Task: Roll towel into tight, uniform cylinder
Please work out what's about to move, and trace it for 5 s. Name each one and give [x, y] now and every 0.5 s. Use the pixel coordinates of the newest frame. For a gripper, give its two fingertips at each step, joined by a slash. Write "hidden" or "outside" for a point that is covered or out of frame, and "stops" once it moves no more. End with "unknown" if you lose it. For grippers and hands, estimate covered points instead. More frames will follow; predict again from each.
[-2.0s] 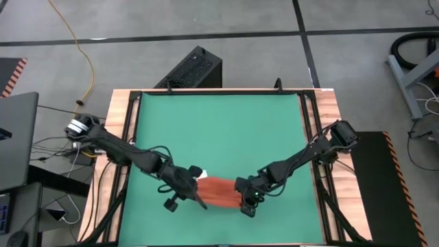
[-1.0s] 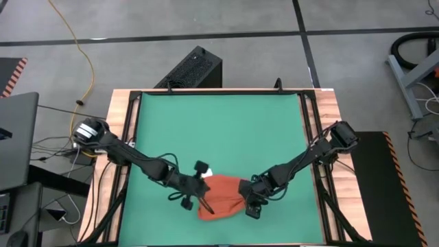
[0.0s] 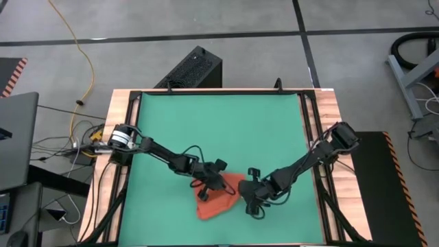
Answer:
robot's left gripper: [223, 186]/[223, 186] [221, 183]/[221, 183] [215, 188]/[215, 188] [218, 180]/[218, 180] [216, 178]/[216, 178] [211, 191]/[211, 191] [209, 194]/[209, 194] [205, 190]/[205, 190] [202, 195]/[202, 195] [209, 198]/[209, 198] [206, 197]/[206, 197]
robot's right gripper: [241, 195]/[241, 194] [247, 200]/[247, 199] [246, 203]/[245, 200] [244, 209]/[243, 200] [236, 203]/[235, 194] [224, 178]/[223, 172] [226, 175]/[226, 170] [234, 174]/[236, 170] stops

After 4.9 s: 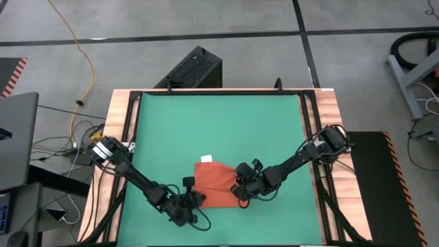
robot's left gripper: [207, 197]/[207, 197] [200, 196]/[200, 196] stops
robot's right gripper: [234, 175]/[237, 172] [241, 186]/[242, 182] [239, 214]/[238, 203] [239, 211]/[236, 198] [240, 210]/[236, 197] [243, 202]/[241, 189] [239, 211]/[235, 199] [237, 206]/[233, 194] [237, 206]/[235, 194] [237, 205]/[236, 194] [237, 201]/[237, 200]

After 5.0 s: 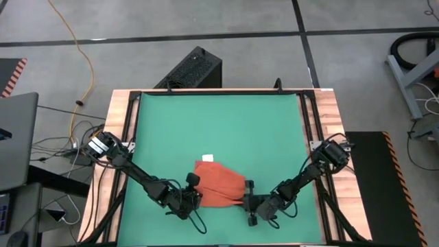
robot's left gripper: [197, 195]/[197, 195] [194, 204]/[194, 204] [196, 196]/[196, 196] [199, 208]/[199, 208] [209, 192]/[209, 192] [216, 181]/[216, 181] [213, 180]/[213, 180] [209, 183]/[209, 183] [208, 186]/[208, 186] [205, 192]/[205, 192] [204, 189]/[204, 189]
robot's right gripper: [237, 201]/[237, 200] [236, 203]/[236, 203] [238, 202]/[239, 202] [236, 205]/[237, 205] [241, 205]/[242, 205] [242, 205]/[242, 205] [240, 203]/[241, 202] [245, 205]/[245, 205] [244, 207]/[245, 207] [244, 203]/[244, 203] [238, 194]/[239, 194]

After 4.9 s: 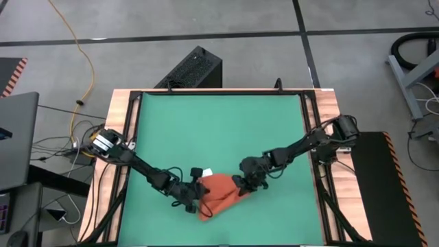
orange towel with white tag: [220, 193] [219, 188] [217, 183] [215, 183] [215, 183] stops
robot's left gripper: [205, 190]/[205, 190] [197, 181]/[197, 181] [199, 197]/[199, 197] [203, 200]/[203, 200] [197, 200]/[197, 200] [206, 196]/[206, 196] [197, 194]/[197, 194] stops
robot's right gripper: [239, 198]/[240, 198] [238, 189]/[238, 189] [237, 186]/[237, 186] [236, 185]/[237, 185] [236, 185]/[237, 184] [235, 184]/[236, 184] [234, 184]/[234, 183] [234, 183]/[237, 179] [235, 171]/[237, 167] [229, 183]/[226, 172] [214, 205]/[208, 195]

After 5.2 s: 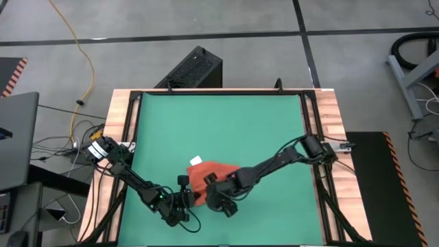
robot's left gripper: [196, 194]/[196, 194] [197, 195]/[197, 195] [197, 195]/[197, 195] [197, 195]/[197, 195] [198, 197]/[198, 197] [200, 204]/[200, 204] [198, 207]/[198, 207] [197, 208]/[197, 208] [202, 202]/[202, 202] [203, 197]/[203, 197] [206, 195]/[206, 195]
robot's right gripper: [213, 206]/[207, 196] [211, 204]/[205, 194] [211, 202]/[206, 192] [212, 202]/[208, 193] [211, 196]/[211, 195] [211, 194]/[211, 194] [212, 192]/[212, 192] [212, 188]/[212, 188] [211, 185]/[211, 185] stops

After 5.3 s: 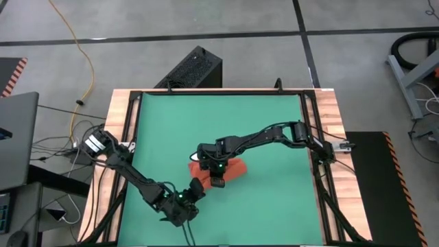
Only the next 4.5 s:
robot's left gripper: [206, 195]/[206, 195] [205, 182]/[205, 182] [203, 182]/[203, 182] [201, 182]/[201, 182] [199, 180]/[199, 180] [195, 180]/[195, 180] [195, 179]/[195, 179] [196, 174]/[196, 174] [200, 179]/[200, 179] [201, 176]/[201, 176]
robot's right gripper: [211, 184]/[211, 183] [211, 184]/[211, 183] [210, 183]/[210, 179] [209, 182]/[209, 176] [214, 169]/[213, 162] [220, 175]/[219, 169] [228, 175]/[227, 170] [231, 176]/[232, 171] stops

